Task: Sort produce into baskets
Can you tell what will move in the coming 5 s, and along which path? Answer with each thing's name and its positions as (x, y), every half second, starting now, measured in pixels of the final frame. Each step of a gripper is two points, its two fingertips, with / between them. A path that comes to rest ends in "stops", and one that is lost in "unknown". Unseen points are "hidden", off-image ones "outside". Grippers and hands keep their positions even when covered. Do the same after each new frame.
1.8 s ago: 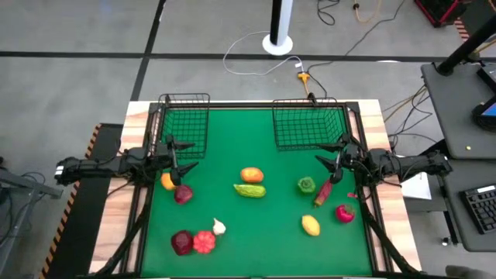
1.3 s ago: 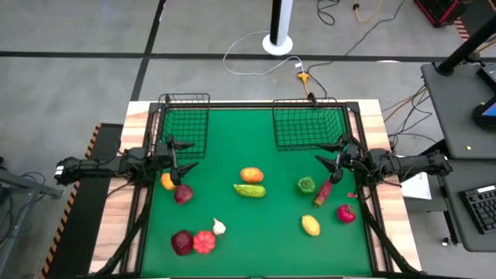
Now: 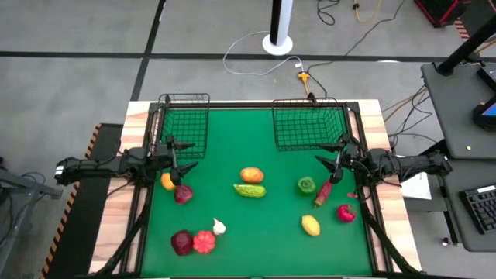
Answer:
robot's left gripper: (196, 145)/(199, 162) (195, 143)/(199, 160) (191, 136)/(191, 146) (191, 137)/(189, 143) (193, 139)/(190, 147) (208, 138)/(209, 151) (224, 169)/(225, 189) (243, 183)/(244, 203) (248, 186)/(248, 204) (244, 186)/(245, 204) (244, 191)/(245, 203)

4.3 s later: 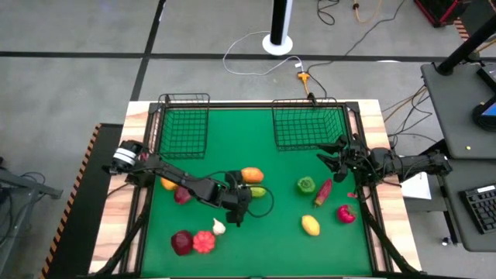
light green bitter gourd: (250, 190) (252, 191) (259, 182) (273, 158) (288, 134) (291, 132) (291, 135) (290, 137) stops
robot's left gripper: (246, 186)/(246, 204) (244, 188)/(245, 204) (244, 194)/(245, 200) (249, 196)/(249, 202) (278, 141)/(278, 147) (287, 128)/(288, 134) (288, 129)/(288, 137) (280, 130)/(280, 142) (264, 133)/(265, 144) (238, 151)/(241, 163) (224, 160)/(227, 172)
robot's right gripper: (314, 156)/(315, 148) (314, 156)/(315, 148) (314, 157)/(315, 148) (314, 156)/(315, 148) (318, 151)/(320, 142) (312, 152)/(315, 142) (312, 152)/(315, 143) (311, 151)/(313, 143) (309, 164)/(313, 156) (306, 182)/(311, 175) (303, 187)/(310, 179)

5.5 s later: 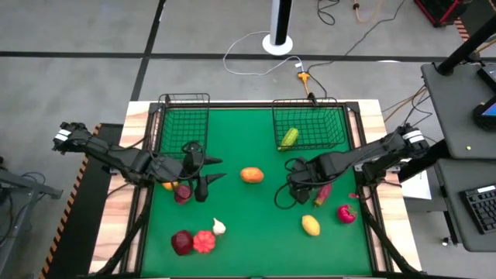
green bell pepper: hidden hidden hidden (293, 183) (268, 188) (251, 192) stops
robot's left gripper: (223, 162)/(226, 173) (223, 162)/(226, 173) (223, 162)/(226, 173) (223, 161)/(226, 172) (223, 160)/(226, 172) (223, 172)/(225, 183) (231, 185)/(232, 196) (238, 183)/(240, 193) (241, 181)/(244, 192) (242, 184)/(244, 195) (242, 186)/(244, 197)
robot's right gripper: (303, 186)/(310, 178) (303, 188)/(310, 180) (305, 184)/(307, 182) (304, 182)/(305, 182) (291, 154)/(291, 154) (279, 171)/(279, 171) (268, 192)/(268, 187) (265, 211)/(268, 202) (257, 208)/(261, 200) (255, 206)/(259, 198) (255, 202)/(258, 197)

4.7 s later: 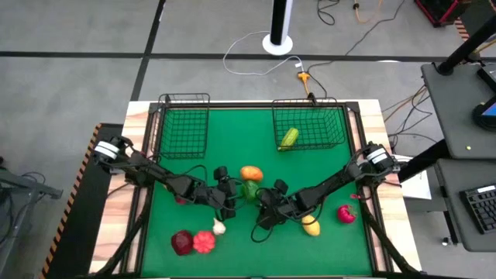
green bell pepper: (250, 191) (250, 191) (257, 179) (265, 167) (291, 135) (310, 115) (313, 115) (313, 119) (312, 121) (313, 124) (314, 129)
robot's left gripper: (242, 185)/(244, 195) (242, 186)/(244, 197) (245, 186)/(247, 196) (244, 182)/(246, 194) (242, 177)/(243, 189) (241, 176)/(243, 188) (233, 167)/(236, 178) (224, 168)/(227, 180) (222, 170)/(225, 182) (221, 171)/(224, 183) (219, 189)/(220, 200)
robot's right gripper: (255, 205)/(259, 197) (257, 200)/(258, 199) (262, 202)/(262, 201) (271, 194)/(271, 194) (302, 128)/(303, 128) (322, 127)/(322, 126) (323, 128)/(323, 127) (321, 127)/(321, 127) (321, 129)/(321, 128) (318, 126)/(321, 121) (312, 115)/(316, 110)

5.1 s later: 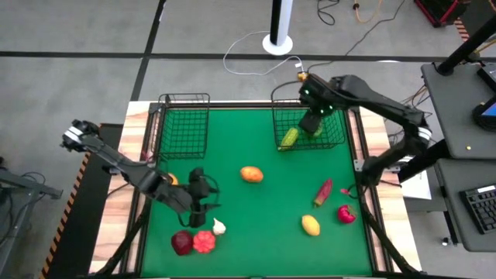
red onion: hidden hidden (183, 194) hidden hidden hidden hidden hidden hidden hidden (192, 115)
robot's left gripper: (220, 194)/(220, 205) (204, 202)/(205, 213) (180, 190)/(188, 199) (177, 188)/(189, 199) (180, 187)/(191, 198) (181, 189)/(192, 199) (183, 190)/(194, 200) (185, 192)/(194, 201) (193, 175)/(201, 186) (186, 127)/(196, 138) (187, 109)/(196, 118)
robot's right gripper: (308, 117)/(312, 112) (289, 140)/(292, 132) (289, 148)/(291, 141) stops

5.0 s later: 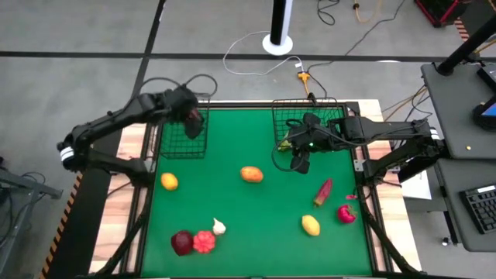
robot's left gripper: (187, 109)/(196, 118) (185, 107)/(193, 115) (187, 109)/(196, 116) (184, 112)/(193, 120) (183, 115)/(192, 123) (183, 113)/(193, 123) (183, 114)/(193, 125) (192, 137)/(203, 149) (200, 155)/(209, 170) (207, 158)/(216, 173) (208, 158)/(217, 174)
robot's right gripper: (287, 147)/(289, 140) (287, 147)/(289, 140) (287, 147)/(289, 140) (287, 147)/(289, 140) (287, 147)/(289, 140) (287, 147)/(289, 140) (287, 147)/(289, 140) (286, 155)/(288, 147) (301, 177)/(302, 169) (314, 192)/(313, 184) (324, 202)/(323, 194)

